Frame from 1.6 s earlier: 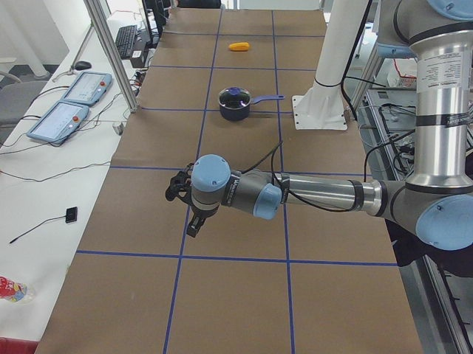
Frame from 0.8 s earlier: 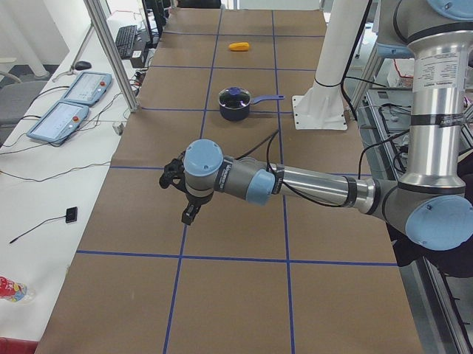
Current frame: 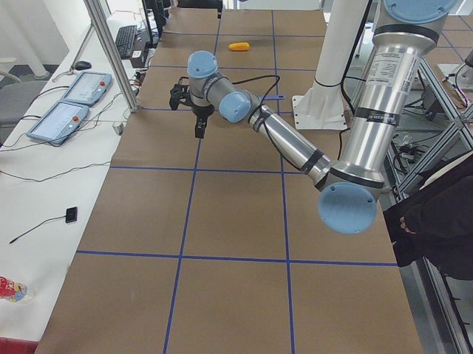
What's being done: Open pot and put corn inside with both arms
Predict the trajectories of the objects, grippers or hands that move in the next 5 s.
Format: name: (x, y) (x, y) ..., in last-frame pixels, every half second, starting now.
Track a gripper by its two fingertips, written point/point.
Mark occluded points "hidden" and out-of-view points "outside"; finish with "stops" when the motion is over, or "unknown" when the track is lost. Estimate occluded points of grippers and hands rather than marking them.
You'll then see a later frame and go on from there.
yellow corn cob: (239, 46) hidden hidden hidden hidden hidden hidden hidden hidden (231, 43) (229, 47)
robot's left gripper: (201, 137)/(206, 118) (217, 108)/(218, 91) (229, 94)/(229, 79) (233, 87)/(233, 73) (235, 88)/(234, 75) (231, 90)/(230, 78) (228, 95)/(227, 82) (228, 97)/(227, 85) (233, 98)/(233, 87) (234, 98)/(234, 90) (232, 92)/(233, 84)
robot's right gripper: (219, 19)/(219, 15) (224, 31)/(224, 26) (232, 38)/(232, 33) (237, 43)/(235, 37) (240, 46)/(238, 40) (241, 49)/(239, 43) (240, 49)/(240, 46) (239, 49)/(239, 46) (236, 46)/(236, 44) (234, 45)/(233, 43) (228, 45)/(228, 42)

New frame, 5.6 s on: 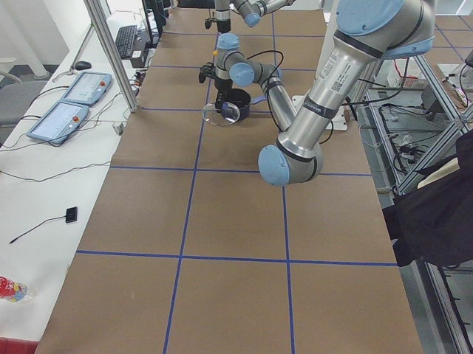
glass lid with blue knob: (221, 114) (219, 140) (217, 167) (215, 194) (217, 199) (219, 204) stops
yellow corn cob: (225, 54) (229, 61) (234, 68) (239, 75) (237, 78) (236, 81) (235, 84) (235, 87) (236, 96) (236, 101) (236, 104)
robot's left gripper: (219, 113)/(222, 104) (209, 142)/(214, 133) (205, 172)/(211, 162) (211, 194)/(217, 183) (216, 201)/(222, 190) (215, 204)/(222, 193) (215, 204)/(221, 193) (213, 201)/(222, 184) (212, 196)/(221, 179) (210, 196)/(219, 178) (205, 199)/(214, 180)
robot's right gripper: (226, 56)/(227, 54) (230, 62)/(231, 59) (235, 69)/(236, 66) (239, 78)/(241, 75) (238, 82)/(240, 79) (236, 85)/(238, 81) (236, 85)/(238, 82) (236, 89)/(237, 86) (236, 96)/(238, 92) (233, 94)/(236, 86) (213, 63)/(214, 55)

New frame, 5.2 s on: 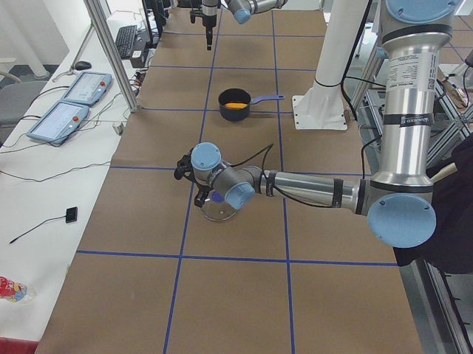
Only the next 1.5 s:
robot's left gripper: (202, 201)/(212, 182) (191, 219)/(204, 198) (182, 243)/(196, 220) (179, 253)/(192, 227)
robot's right gripper: (210, 52)/(209, 44) (213, 25)/(211, 19) (221, 9)/(220, 3) (223, 5)/outside

